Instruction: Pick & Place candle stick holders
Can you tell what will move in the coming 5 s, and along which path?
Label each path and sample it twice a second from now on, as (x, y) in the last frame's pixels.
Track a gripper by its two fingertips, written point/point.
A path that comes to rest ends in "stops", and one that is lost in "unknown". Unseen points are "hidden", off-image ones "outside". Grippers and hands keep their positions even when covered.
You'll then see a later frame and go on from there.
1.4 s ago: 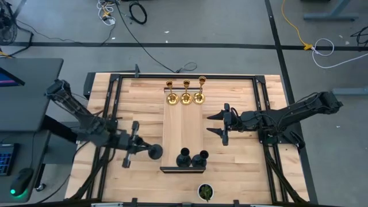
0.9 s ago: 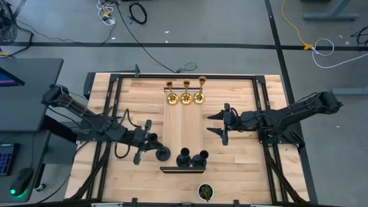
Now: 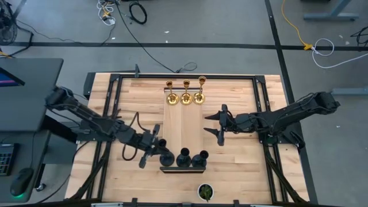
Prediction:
robot's left gripper: (170, 152)/(170, 152) (173, 156)/(173, 157) (173, 156)/(172, 158) (173, 152)/(170, 160) (167, 144)/(165, 152) (156, 126)/(156, 133) (146, 124)/(146, 131) (146, 124)/(146, 131) (146, 125)/(146, 131) (143, 117)/(143, 123) (139, 104)/(141, 109)
robot's right gripper: (203, 128)/(205, 119) (203, 128)/(205, 119) (203, 128)/(205, 119) (203, 129)/(205, 119) (202, 122)/(205, 112) (209, 116)/(210, 107) (223, 110)/(224, 102) (223, 114)/(223, 106) (224, 111)/(224, 104) (240, 107)/(239, 98) (252, 109)/(250, 99)

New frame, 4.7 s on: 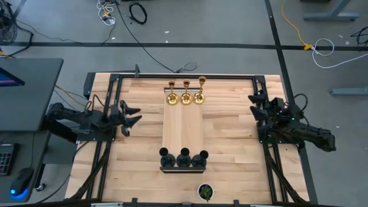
robot's left gripper: (141, 110)/(142, 116) (139, 103)/(141, 108) (137, 97)/(140, 102) (136, 95)/(139, 99) (137, 97)/(140, 102) (139, 103)/(141, 108) (143, 110)/(143, 115) (144, 114)/(144, 120) stops
robot's right gripper: (248, 106)/(247, 97) (252, 110)/(249, 100) (250, 110)/(247, 100) (249, 110)/(247, 100) (240, 114)/(239, 104) (230, 111)/(232, 103) stops

